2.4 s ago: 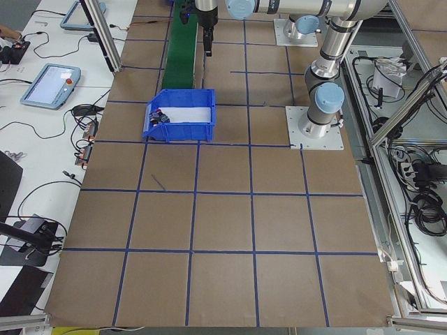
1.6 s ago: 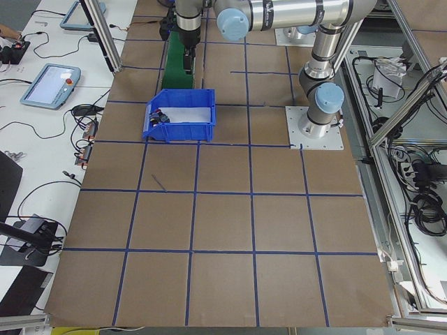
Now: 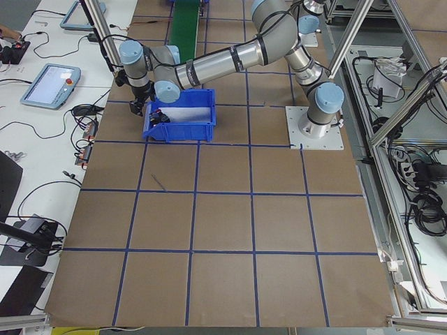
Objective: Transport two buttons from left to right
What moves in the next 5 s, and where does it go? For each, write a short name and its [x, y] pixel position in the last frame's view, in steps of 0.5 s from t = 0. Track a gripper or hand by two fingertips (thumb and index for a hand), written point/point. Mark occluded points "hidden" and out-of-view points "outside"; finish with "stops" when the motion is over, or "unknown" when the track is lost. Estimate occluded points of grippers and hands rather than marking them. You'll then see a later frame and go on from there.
yellow push button: [154, 119] [154, 119] [154, 119] [154, 119] [154, 119] [154, 119] [154, 119] [154, 119] [154, 119] [154, 118] [155, 109]
robot's left gripper: [142, 115]/[153, 102] [144, 121]/[158, 111] [143, 121]/[158, 112] [144, 121]/[159, 112] [145, 122]/[160, 112] [145, 122]/[160, 113] [146, 122]/[159, 114] [147, 121]/[157, 114] [148, 120]/[156, 115] [147, 119]/[155, 114] [148, 106]/[156, 101]

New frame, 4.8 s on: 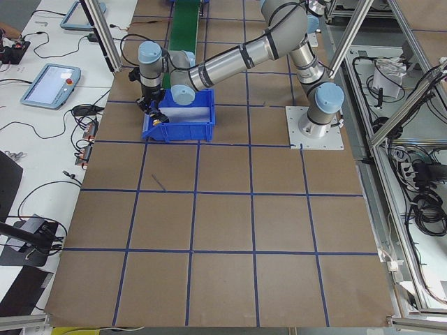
yellow push button: [154, 117] [157, 93] [160, 69] [163, 62] [166, 62] [171, 61] [178, 61] [184, 60] hidden hidden hidden
robot's left gripper: [148, 113]/[156, 108] [151, 88]/[159, 83] [152, 60]/[158, 55] [154, 61]/[160, 56] [158, 59]/[164, 55] [162, 55]/[168, 50] [161, 53]/[169, 47] [147, 73]/[156, 62] [141, 100]/[148, 86] [141, 105]/[152, 92] [144, 110]/[157, 98]
robot's right gripper: outside outside outside outside outside outside outside outside outside [208, 5]/outside [206, 20]/[193, 15]

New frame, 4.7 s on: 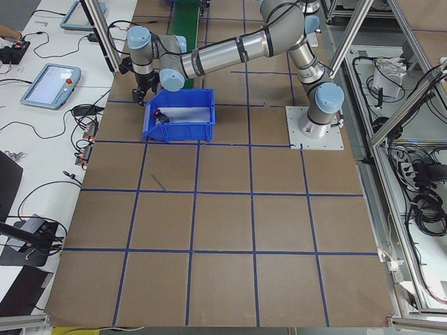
yellow push button: hidden hidden hidden hidden [184, 49] [184, 47] [183, 42] [177, 30] hidden hidden hidden
robot's left gripper: [143, 106]/[154, 94] [145, 113]/[158, 101] [147, 117]/[161, 105] [152, 118]/[165, 107] [153, 120]/[165, 109] [152, 122]/[165, 111] [152, 123]/[165, 112] [152, 123]/[164, 112] [153, 122]/[165, 112] [155, 123]/[167, 113] [156, 123]/[166, 115]
robot's right gripper: [207, 9]/[197, 2] [204, 27]/[190, 24] [201, 35]/[186, 34] [195, 39]/[179, 38] [190, 43]/[174, 42] [191, 44]/[176, 43] [186, 44]/[179, 44] [181, 31]/[176, 30] outside outside outside

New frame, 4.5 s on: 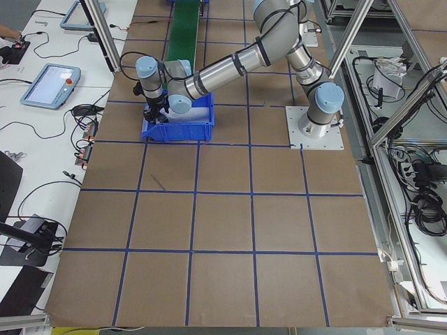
red push button: [161, 117] [160, 111] [160, 105] [163, 93] [168, 76] [170, 71] stops
robot's left gripper: [155, 124]/[167, 113] [157, 123]/[165, 115] [155, 115]/[161, 110] [160, 95]/[166, 90] [166, 78]/[171, 74] [168, 72]/[173, 68] [167, 70]/[172, 66] [165, 74]/[170, 69] [161, 71]/[170, 62] [164, 66]/[173, 54] [177, 68]/[185, 56]

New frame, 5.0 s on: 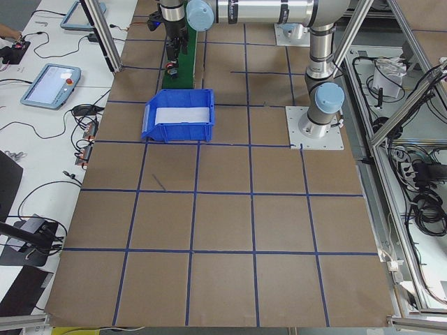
red push button: [172, 70] [172, 68] [173, 66] [173, 65] [173, 63] [173, 61] [173, 59] [173, 57] [173, 55] stops
human hand: [18, 39]/[22, 37] [14, 42]/[18, 40] [10, 44]/[14, 43] [7, 46]/[11, 45] [8, 46]/[13, 45] [7, 47]/[12, 46] [6, 48]/[11, 46] [5, 49]/[9, 47] stops
robot's left gripper: [177, 68]/[185, 56] [178, 73]/[186, 60] [179, 70]/[186, 56] [179, 73]/[186, 58] [180, 73]/[186, 59] [183, 72]/[189, 58] [191, 71]/[197, 56] [199, 63]/[204, 49] [206, 58]/[210, 44] stops
robot's right gripper: outside outside outside outside outside outside outside [202, 1]/outside [195, 19]/[203, 11] [190, 36]/[199, 29] [182, 46]/[192, 39]

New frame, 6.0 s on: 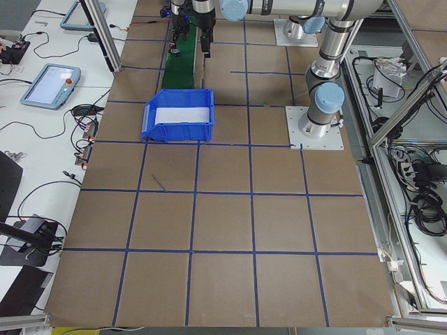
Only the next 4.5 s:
robot's right gripper: [175, 48]/[184, 42] [173, 49]/[182, 43] [175, 53]/[181, 47] [176, 51]/[179, 47] [177, 41]/[178, 36] [183, 17]/[181, 12] outside outside outside outside

